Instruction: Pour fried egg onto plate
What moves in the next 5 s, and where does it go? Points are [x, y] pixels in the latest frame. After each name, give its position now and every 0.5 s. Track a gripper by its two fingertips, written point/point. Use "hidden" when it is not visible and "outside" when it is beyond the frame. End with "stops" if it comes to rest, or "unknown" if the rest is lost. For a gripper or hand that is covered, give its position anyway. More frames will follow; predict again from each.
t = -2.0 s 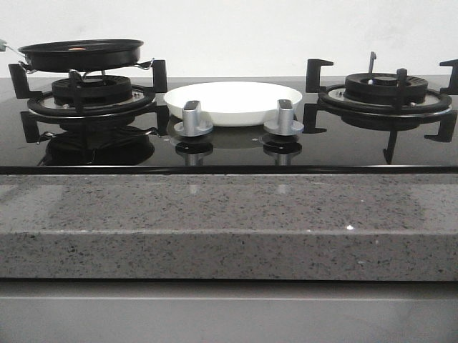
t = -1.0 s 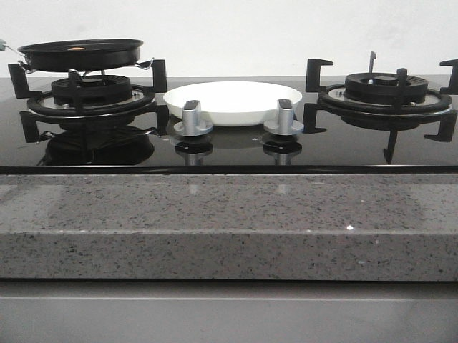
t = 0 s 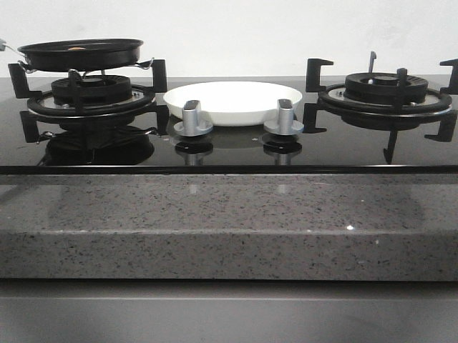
white plate: [233, 103] [233, 103] [233, 103] [233, 103] [233, 103] [233, 103] [232, 103] [230, 104] [233, 52] [231, 16] [214, 56]
robot's right gripper: outside outside outside outside/[402, 5] [321, 40]/[352, 44] [292, 72]/[312, 75] [290, 91]/[306, 94] [294, 93]/[300, 94] [299, 79]/[301, 79] outside [305, 50]/[307, 51]

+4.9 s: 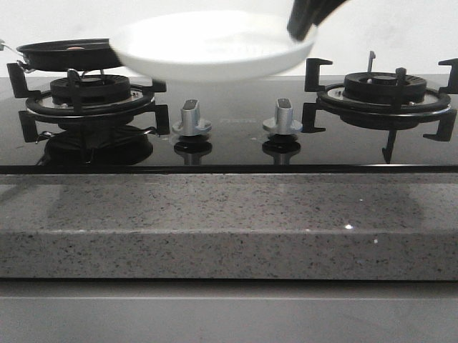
white plate: [213, 46] [220, 102] stops
robot's right gripper: [304, 29]/[306, 29] [307, 75]/[309, 76] stops

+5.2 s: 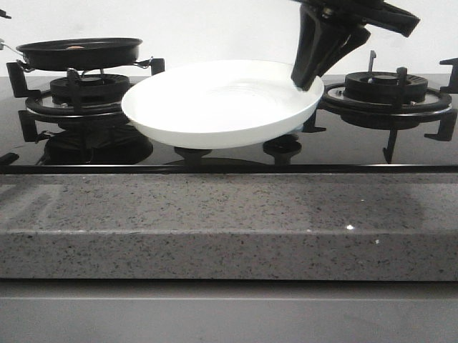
black frying pan: [80, 55] [81, 53] [87, 46] [95, 16] [125, 4] [168, 5] [167, 3] [146, 2] [79, 8] [79, 33] [79, 51]
fried egg: [77, 52] [78, 51] [85, 44] [100, 14] [126, 5] [160, 11] [172, 54] [180, 97] stops

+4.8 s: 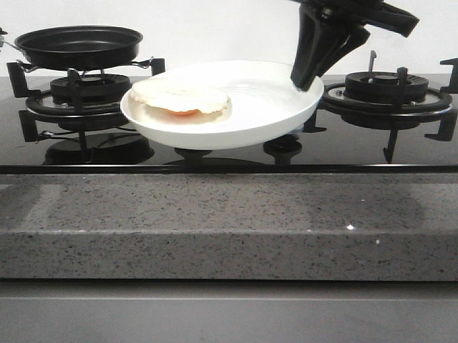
white plate: [223, 104] [223, 104] [223, 104] [223, 104] [223, 104] [223, 104] [223, 104] [225, 92] [238, 34] [235, 100] [235, 101]
fried egg: [180, 97] [180, 97] [180, 97] [180, 97] [180, 97] [180, 97] [180, 97] [183, 86] [202, 34] [207, 95] [207, 95]
robot's right gripper: [307, 76]/[309, 76] [307, 76]/[309, 76] [307, 76]/[309, 76] [307, 76]/[309, 76] [307, 76]/[309, 76] [307, 76]/[309, 76] [307, 76]/[309, 76] [305, 68]/[307, 68] [313, 18]/[315, 18] [305, 94]/[307, 95] [307, 77]/[319, 81]

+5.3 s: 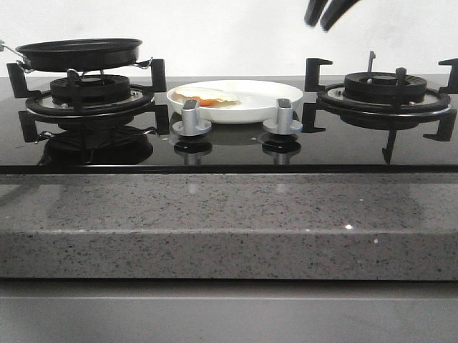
robot's right gripper: [317, 18]/[331, 23] outside outside outside outside outside outside outside outside outside outside

